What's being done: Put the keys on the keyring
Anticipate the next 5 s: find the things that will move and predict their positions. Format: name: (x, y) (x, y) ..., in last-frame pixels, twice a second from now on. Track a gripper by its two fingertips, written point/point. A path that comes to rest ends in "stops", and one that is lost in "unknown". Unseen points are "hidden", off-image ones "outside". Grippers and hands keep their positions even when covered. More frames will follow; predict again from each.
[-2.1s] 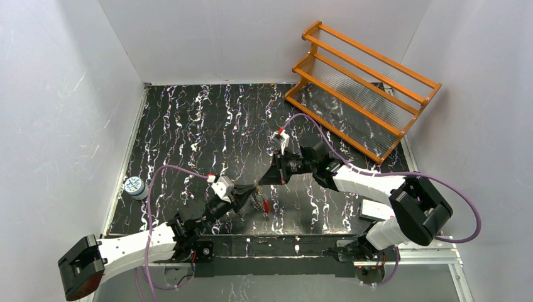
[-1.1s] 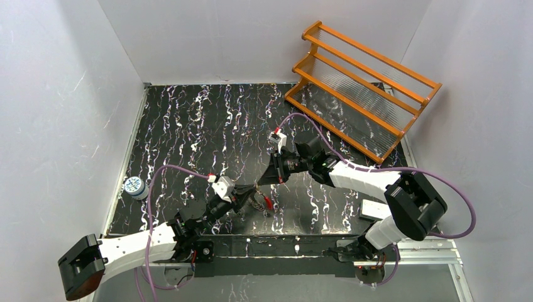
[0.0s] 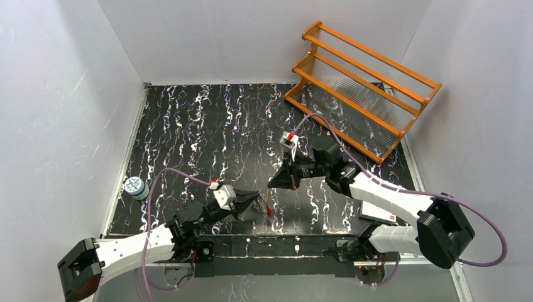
large metal keyring with red grip: (263, 207) (265, 212) (266, 214) (273, 214) stops
small yellow key: (268, 192) (273, 196) (275, 195) (286, 185) (296, 188) (297, 191) stops
robot's left gripper: (260, 193)/(260, 193) (263, 199)/(263, 199) (267, 197)/(267, 197) (255, 175)/(272, 188) (242, 192)/(261, 190) (254, 206)/(265, 203) (260, 203)/(266, 203) (254, 206)/(258, 206) (249, 206)/(257, 207) (253, 196)/(261, 200) (266, 195)/(273, 199)
robot's right gripper: (268, 185)/(268, 185) (272, 189)/(272, 189) (276, 188)/(276, 188) (287, 177)/(287, 177) (299, 181)/(299, 181) (302, 183)/(302, 183) (301, 186)/(301, 186) stops

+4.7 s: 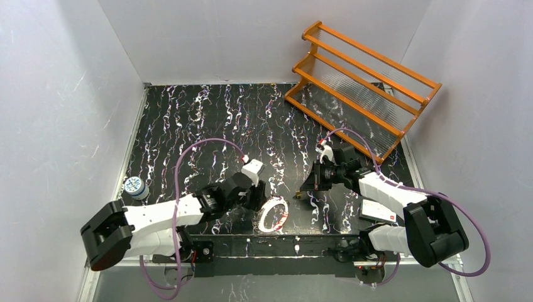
large metal keyring with red grip: (272, 214) (272, 214) (272, 214) (272, 214) (272, 214) (272, 214) (269, 211) (267, 202) (263, 203) (264, 202) (256, 195)
small yellow key: (298, 194) (298, 195) (298, 195) (297, 196) (297, 196) (297, 195) (293, 188) (290, 179) (277, 196) (272, 198) (278, 190)
robot's left gripper: (259, 195)/(267, 198) (266, 200)/(274, 203) (269, 199)/(271, 200) (275, 188)/(280, 190) (282, 191)/(285, 193) (284, 193)/(284, 193) (276, 187)/(276, 187) (265, 186)/(265, 186) (265, 194)/(265, 194) (265, 194)/(265, 194) (262, 181)/(262, 181)
robot's right gripper: (301, 188)/(301, 188) (300, 189)/(300, 189) (300, 189)/(300, 189) (300, 189)/(300, 189) (301, 189)/(301, 189) (300, 189)/(300, 189) (296, 180)/(296, 180) (291, 171)/(291, 171) (277, 189)/(277, 189) (271, 190)/(271, 190) (279, 183)/(279, 183)

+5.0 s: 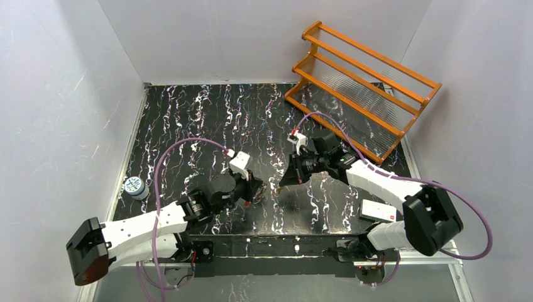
small yellow key: (279, 189) (282, 193) (289, 194) (290, 194) (291, 194) (292, 193) (287, 182) (278, 179) (274, 177) (273, 172) (263, 186)
robot's left gripper: (263, 181)/(263, 181) (268, 187)/(268, 187) (279, 192)/(279, 192) (282, 192)/(284, 193) (283, 193)/(285, 194) (284, 194)/(284, 194) (270, 181)/(270, 181) (261, 187)/(261, 187) (262, 175)/(262, 175) (256, 181)/(256, 181) (259, 184)/(259, 184)
robot's right gripper: (279, 183)/(279, 183) (286, 185)/(286, 185) (292, 186)/(292, 186) (292, 187)/(292, 187) (293, 189)/(293, 189) (293, 189)/(293, 189) (289, 170)/(289, 170) (278, 176)/(278, 176) (276, 167)/(276, 167) (274, 164)/(274, 164) (263, 179)/(263, 179)

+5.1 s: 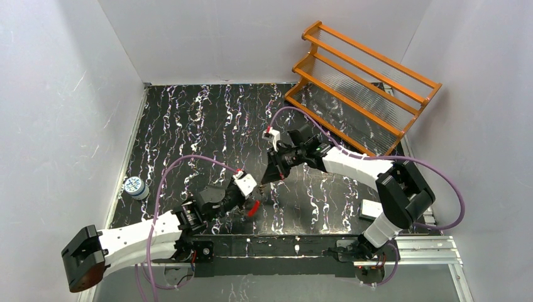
robot's right gripper: (262, 181)/(262, 181) (263, 192)/(263, 192) (267, 192)/(267, 192) (264, 188)/(264, 188) (262, 187)/(262, 187) (262, 185)/(262, 185) (262, 188)/(262, 188) (265, 187)/(265, 187) (261, 186)/(261, 186) (259, 182)/(259, 182) (260, 181)/(260, 181)

